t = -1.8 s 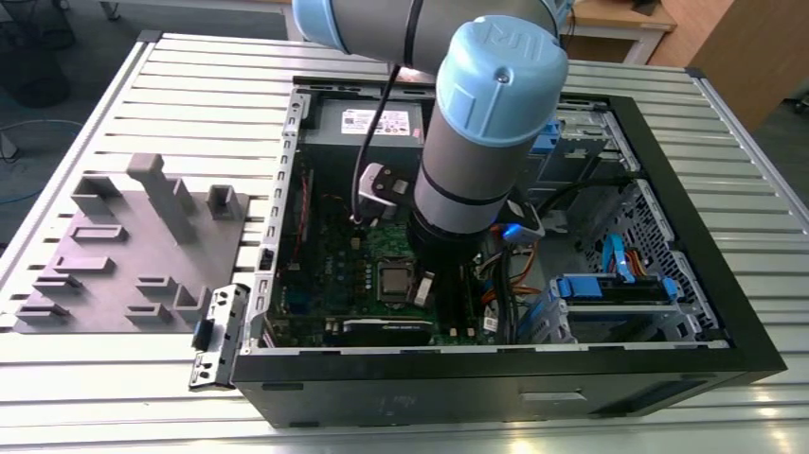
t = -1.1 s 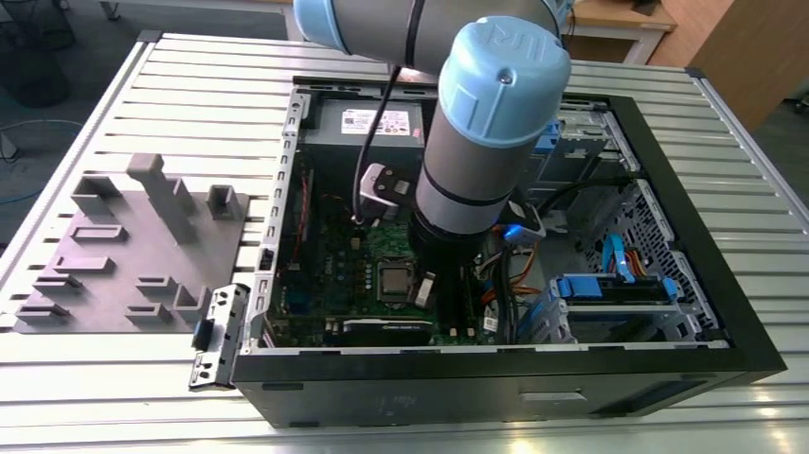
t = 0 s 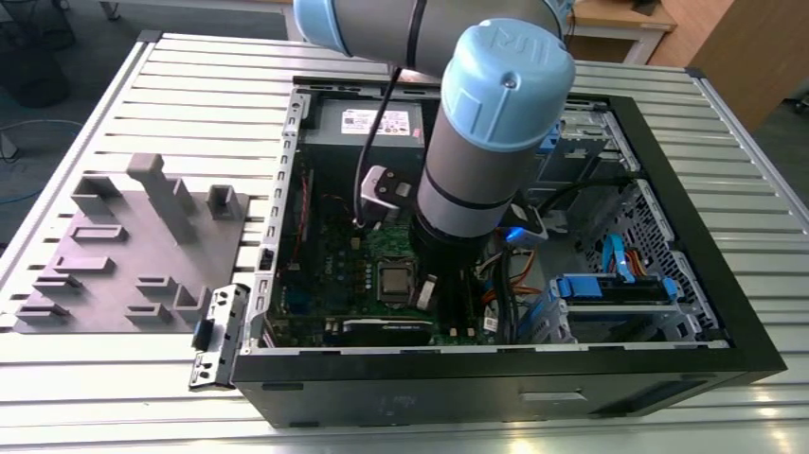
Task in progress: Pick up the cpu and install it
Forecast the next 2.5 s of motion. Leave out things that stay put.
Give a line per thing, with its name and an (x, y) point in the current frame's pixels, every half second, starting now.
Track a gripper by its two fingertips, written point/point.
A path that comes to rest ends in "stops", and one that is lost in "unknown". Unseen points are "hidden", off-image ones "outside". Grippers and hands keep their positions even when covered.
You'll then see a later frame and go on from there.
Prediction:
gripper: (431, 302)/(431, 302) (431, 301)/(431, 302) (433, 294)/(433, 294) (435, 285)/(435, 286) (435, 283)/(435, 283) (426, 281)/(425, 281)

